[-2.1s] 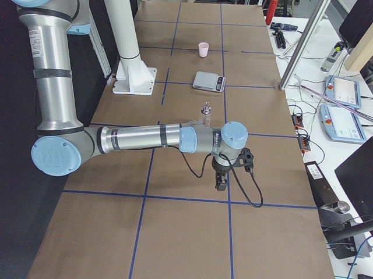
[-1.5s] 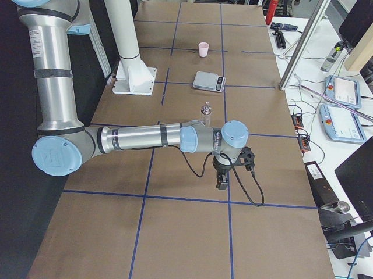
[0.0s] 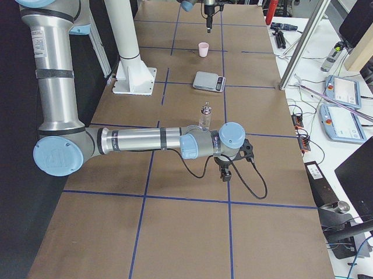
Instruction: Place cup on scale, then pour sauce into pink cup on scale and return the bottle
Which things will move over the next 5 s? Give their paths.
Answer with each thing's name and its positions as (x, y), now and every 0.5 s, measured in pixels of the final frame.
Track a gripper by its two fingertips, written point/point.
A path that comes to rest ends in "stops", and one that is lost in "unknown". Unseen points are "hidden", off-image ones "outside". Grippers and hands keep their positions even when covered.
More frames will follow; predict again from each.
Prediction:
pink cup: (203, 49) (203, 49) (203, 49) (203, 49) (203, 49) (204, 49) (207, 49) (209, 55) (210, 69) (210, 74) (209, 74)
robot's left gripper: (211, 30)/(210, 33) (207, 38)/(206, 42) (206, 40)/(205, 44) (206, 42)/(205, 46) (205, 44)/(204, 48) (205, 46)/(205, 48) (205, 45)/(205, 46) (209, 49)/(209, 49) (211, 66)/(212, 66) (210, 71)/(210, 71) (210, 70)/(210, 71)

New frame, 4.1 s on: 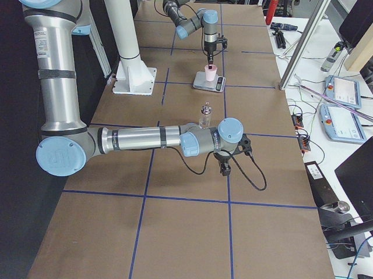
robot's left gripper: (211, 69)/(211, 69) (210, 71)/(210, 71) (210, 70)/(210, 70) (209, 69)/(209, 70) (208, 65)/(208, 68) (209, 50)/(209, 53) (212, 46)/(213, 48) (213, 46)/(213, 48) (214, 44)/(214, 46) (215, 43)/(216, 45) (219, 37)/(218, 39)
robot's right gripper: (216, 153)/(222, 171) (216, 154)/(222, 171) (216, 153)/(222, 171) (216, 153)/(222, 171) (217, 152)/(223, 169) (221, 136)/(226, 153) (210, 118)/(215, 133) (194, 111)/(199, 126) (189, 112)/(194, 125) (191, 113)/(193, 125) (196, 113)/(197, 126)

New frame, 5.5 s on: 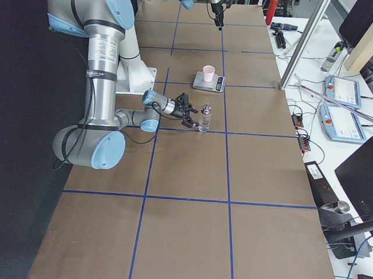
clear glass sauce bottle: (205, 119) (205, 119) (205, 119) (205, 119) (205, 119) (205, 119) (205, 119) (205, 119) (205, 117) (206, 114) (208, 105)
robot's right gripper: (198, 113)/(199, 125) (200, 114)/(201, 126) (201, 115)/(201, 127) (201, 118)/(202, 129) (203, 118)/(203, 130) (205, 119)/(205, 131) (207, 118)/(207, 130) (208, 118)/(208, 129) (209, 119)/(209, 129) (210, 119)/(211, 127) (213, 103)/(214, 111)

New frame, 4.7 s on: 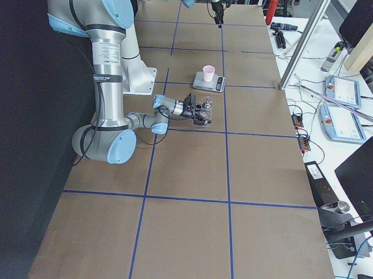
clear glass sauce bottle: (206, 113) (209, 100) (212, 87) (213, 80) (213, 78) (214, 79) (214, 80) (214, 80) (213, 82) (212, 84) (212, 86)
robot's right gripper: (211, 113)/(212, 122) (214, 98)/(216, 105) (217, 87)/(218, 93) (217, 85)/(218, 90) (216, 84)/(218, 88) (217, 88)/(220, 89) (218, 90)/(221, 88) (218, 88)/(220, 85) (216, 90)/(219, 86) stops

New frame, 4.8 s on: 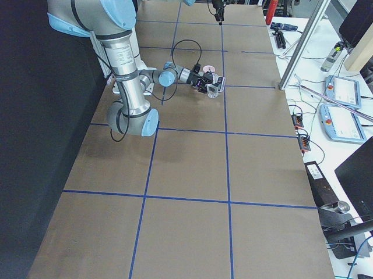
clear glass sauce bottle: (212, 86) (212, 85) (214, 83) (215, 82) (217, 80) (218, 78) (218, 76) (219, 75) (219, 74) (218, 74) (216, 77)
robot's right gripper: (216, 93)/(219, 86) (217, 91)/(220, 85) (219, 89)/(222, 81) (220, 88)/(224, 79) (222, 87)/(225, 77) (222, 83)/(226, 74) (222, 82)/(226, 72) (223, 81)/(226, 70) (223, 80)/(226, 70) (222, 80)/(226, 70) (221, 83)/(225, 74)

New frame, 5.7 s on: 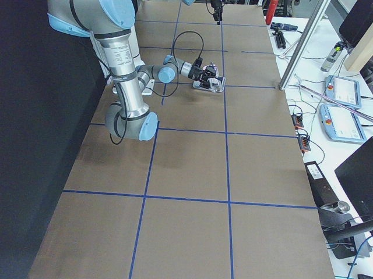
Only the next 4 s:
clear glass sauce bottle: (214, 81) (212, 83) (209, 86) (207, 95) (205, 106) (205, 111) (205, 113) (205, 116) (205, 118)
robot's right gripper: (219, 88)/(222, 80) (216, 87)/(219, 83) (213, 92)/(216, 93) (211, 102)/(213, 107) (210, 109)/(210, 117) (210, 117)/(210, 125) (210, 116)/(210, 124) (210, 118)/(210, 126) (210, 120)/(210, 128)

